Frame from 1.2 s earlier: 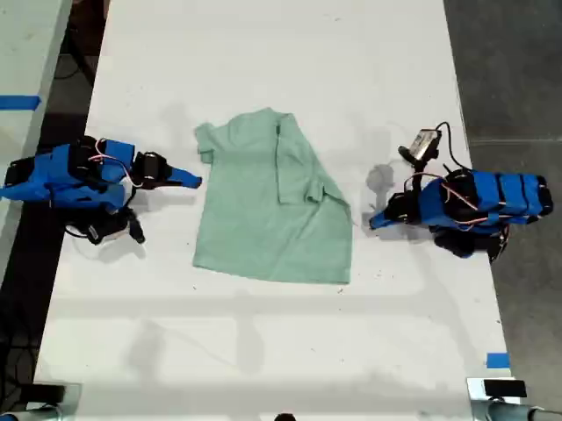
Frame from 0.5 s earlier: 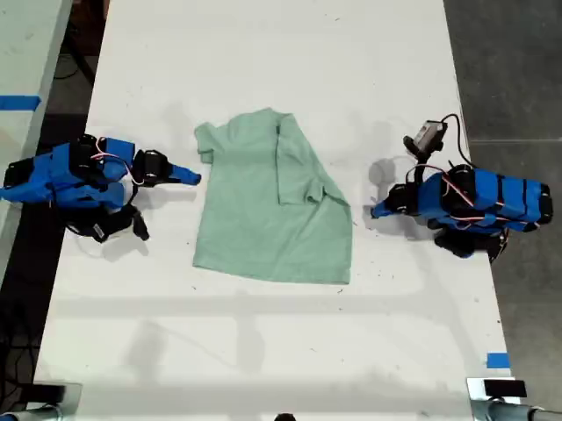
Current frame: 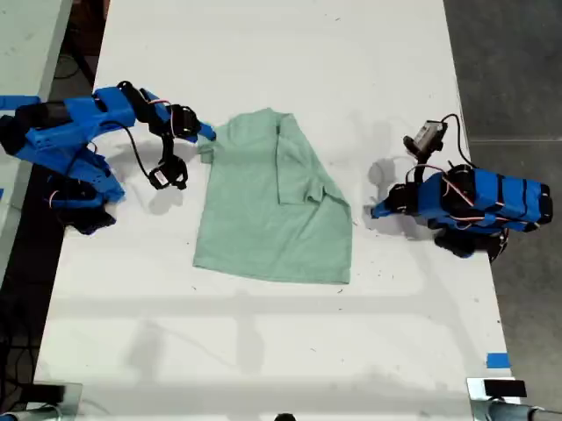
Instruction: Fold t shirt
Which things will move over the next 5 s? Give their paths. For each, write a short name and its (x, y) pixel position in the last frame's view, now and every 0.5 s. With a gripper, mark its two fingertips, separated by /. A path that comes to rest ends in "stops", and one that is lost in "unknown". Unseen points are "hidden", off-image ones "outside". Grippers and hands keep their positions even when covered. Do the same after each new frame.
robot's left gripper: (209, 132)/(217, 131) (208, 126)/(223, 125) (229, 135)/(229, 135) (272, 172)/(285, 171) (213, 147)/(213, 147) (203, 180)/(203, 180) stops

